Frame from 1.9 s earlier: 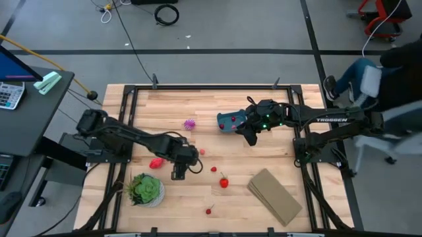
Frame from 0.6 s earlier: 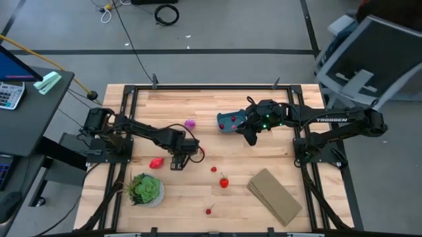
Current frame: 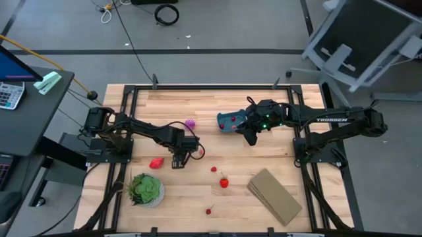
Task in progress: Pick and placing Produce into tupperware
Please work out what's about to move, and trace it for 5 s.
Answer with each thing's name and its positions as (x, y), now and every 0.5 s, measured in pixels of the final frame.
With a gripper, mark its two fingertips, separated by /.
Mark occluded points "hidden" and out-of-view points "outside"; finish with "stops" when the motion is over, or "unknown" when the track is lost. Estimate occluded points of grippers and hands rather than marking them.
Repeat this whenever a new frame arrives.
robot's left gripper: (183, 149)/(183, 156) (181, 150)/(182, 157) (182, 151)/(183, 156) (186, 153)/(186, 153) (216, 126)/(216, 127) (236, 108)/(236, 108) (234, 115)/(234, 116) (242, 109)/(244, 112) (236, 95)/(238, 99) (216, 83)/(216, 86) (213, 86)/(213, 89)
robot's right gripper: (235, 132)/(237, 128) (235, 132)/(237, 128) (235, 131)/(237, 127) (235, 131)/(237, 127) (258, 147)/(261, 145) (254, 144)/(257, 142) (254, 144)/(257, 142) (247, 152)/(250, 148) (236, 172)/(238, 168) (226, 176)/(228, 170) (223, 176)/(226, 170)

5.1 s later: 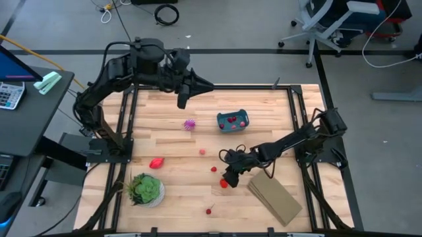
red tomato: (224, 183) (233, 186) (236, 187) (234, 185) (235, 186) (235, 187) (235, 187) (235, 187) (232, 186) stops
robot's right gripper: (223, 176)/(226, 171) (220, 182)/(223, 176) (222, 181)/(224, 176) (237, 177)/(239, 171) (244, 188)/(243, 181) (242, 183)/(240, 177) (240, 185)/(236, 178) (240, 185)/(236, 179) (238, 183)/(235, 178) (239, 185)/(236, 181) (234, 186)/(232, 183)

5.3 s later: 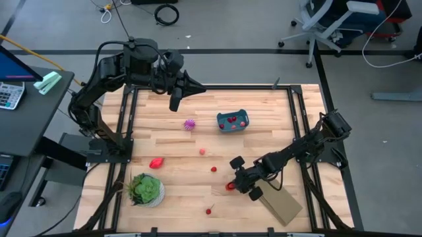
red tomato: (230, 186) (229, 187) (228, 184) (231, 156) (234, 118) (236, 117) (237, 118) stops
robot's left gripper: (206, 89)/(206, 90) (206, 89)/(206, 90) (206, 89)/(206, 90) (206, 89)/(206, 90) (206, 89)/(206, 90) (206, 89)/(206, 90) (206, 89)/(206, 90) (197, 100)/(197, 101) (186, 134)/(187, 137) (159, 153)/(163, 161) (154, 160)/(159, 170)
robot's right gripper: (237, 185)/(235, 182) (237, 186)/(235, 182) (236, 185)/(236, 184) (232, 169)/(232, 169) (236, 118)/(236, 118) (240, 114)/(240, 113) (239, 118)/(239, 117) (236, 124)/(238, 120) (233, 142)/(234, 137) (235, 154)/(234, 148) (234, 151)/(234, 145)

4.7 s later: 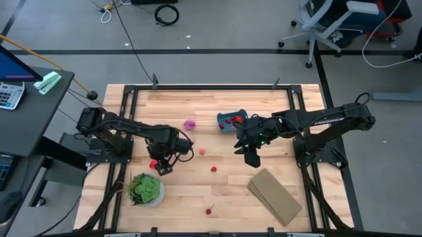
pink dragon fruit: (156, 163) (153, 166) (151, 167) (150, 168) (144, 167) (139, 164) (143, 165) hidden hidden hidden (165, 147)
potted succulent: (146, 190) (146, 190) (146, 190) (146, 190) (146, 190) (146, 191) (144, 195) (142, 200) stops
robot's left gripper: (153, 159)/(157, 169) (154, 160)/(159, 170) (151, 161)/(156, 171) (154, 162)/(159, 170) (149, 159)/(154, 168) (137, 167)/(145, 175) (134, 170)/(142, 179) (140, 168)/(148, 176) (148, 156)/(155, 165) (160, 148)/(167, 156) (164, 144)/(171, 151)
robot's right gripper: (235, 153)/(235, 148) (234, 150)/(234, 145) (234, 150)/(234, 145) (233, 147)/(234, 141) (232, 141)/(233, 135) (232, 139)/(233, 134) (232, 135)/(233, 130) (232, 129)/(233, 124) stops

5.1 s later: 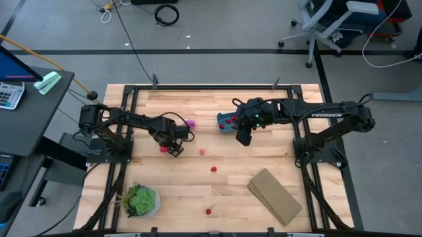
pink dragon fruit: (165, 147) (186, 130) (208, 113) (216, 113) (220, 117) (224, 121) stops
robot's left gripper: (164, 143)/(172, 150) (166, 145)/(172, 151) (206, 122)/(212, 127) (228, 106)/(234, 111) (231, 114)/(235, 121) (226, 117)/(230, 123) (227, 112)/(232, 120) (208, 112)/(211, 122) (187, 119)/(188, 129) (190, 116)/(190, 127) (195, 117)/(196, 128)
robot's right gripper: (232, 128)/(233, 123) (232, 128)/(233, 123) (239, 129)/(242, 124) (256, 134)/(261, 131) (252, 131)/(257, 128) (252, 131)/(256, 128) (252, 131)/(256, 128) (251, 131)/(256, 128) (251, 135)/(255, 132) stops

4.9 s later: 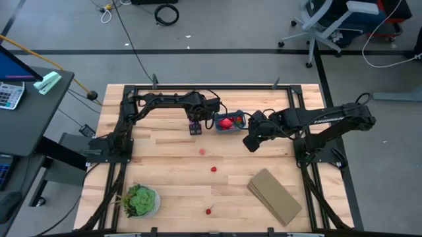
purple spiky ball: (193, 123) (197, 124) (198, 122) hidden (234, 122) stops
robot's left gripper: (194, 115)/(195, 126) (198, 119)/(199, 129) (199, 118)/(200, 127) (225, 104)/(228, 115) (229, 116)/(231, 127) (223, 116)/(226, 128) (209, 126)/(211, 138) (198, 142)/(202, 154) (199, 142)/(204, 153) (202, 146)/(207, 158) (199, 145)/(203, 157)

